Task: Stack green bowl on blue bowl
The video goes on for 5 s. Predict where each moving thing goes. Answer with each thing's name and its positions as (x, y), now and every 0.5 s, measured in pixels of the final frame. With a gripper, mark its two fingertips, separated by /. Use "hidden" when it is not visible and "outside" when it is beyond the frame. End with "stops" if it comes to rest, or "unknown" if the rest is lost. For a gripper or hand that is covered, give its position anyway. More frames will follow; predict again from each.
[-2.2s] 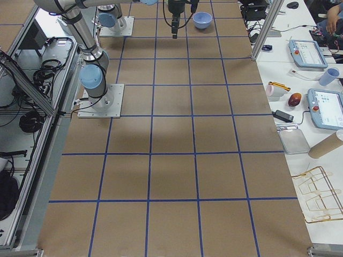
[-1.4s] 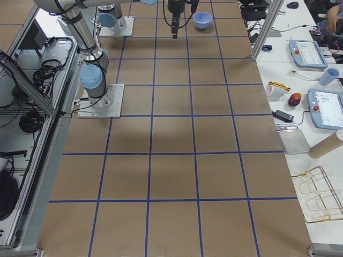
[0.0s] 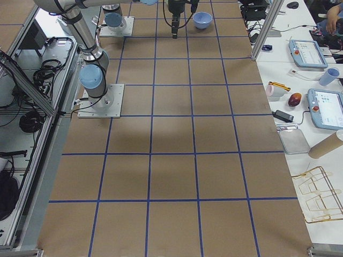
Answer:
robot's left gripper: outside outside outside outside outside outside outside/(171, 1) outside/(171, 2) stops

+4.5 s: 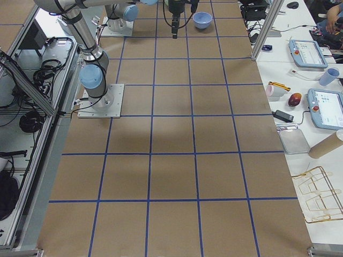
green bowl: hidden hidden hidden hidden hidden hidden hidden (204, 7) (204, 10) (203, 13) (203, 14)
robot's left gripper: (171, 2)/(171, 2) (171, 2)/(171, 2) outside outside outside outside (197, 4)/(198, 4) (198, 8)/(198, 8) (199, 10)/(199, 10) (199, 11)/(199, 11) (199, 6)/(201, 9)

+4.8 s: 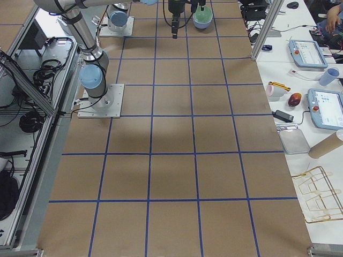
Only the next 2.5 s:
robot's left gripper: (198, 9)/(200, 11) (199, 2)/(201, 6) outside outside outside outside

